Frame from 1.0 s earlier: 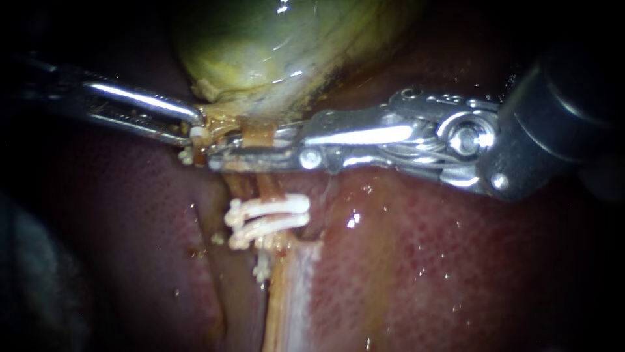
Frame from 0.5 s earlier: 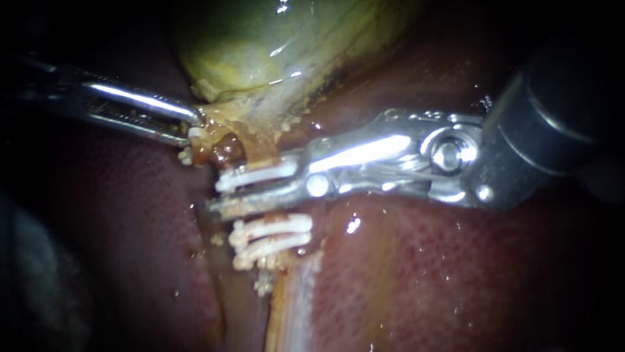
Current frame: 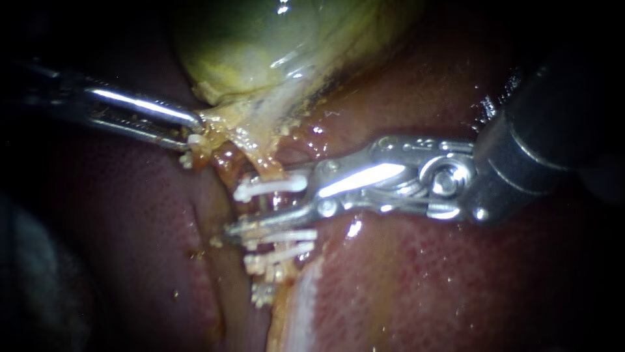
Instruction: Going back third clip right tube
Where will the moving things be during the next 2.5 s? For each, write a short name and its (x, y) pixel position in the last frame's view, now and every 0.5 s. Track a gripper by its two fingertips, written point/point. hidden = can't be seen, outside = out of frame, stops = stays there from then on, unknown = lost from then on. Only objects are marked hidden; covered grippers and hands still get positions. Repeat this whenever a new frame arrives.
white surgical clip: (270, 187) (297, 168) (259, 183) (260, 185) (263, 187) (265, 188)
white surgical clip: (279, 238) (302, 220) (269, 235) stops
white surgical clip: (278, 256) (299, 236) (270, 254) stops
thin orange tissue tube: (282, 249) (298, 242) (278, 247) stops
right gripper: (241, 190)/(224, 233) (268, 162)/(257, 217) (273, 158)/(258, 207) (309, 172)/(307, 238) (352, 164)/(354, 233) (378, 159)/(382, 231)

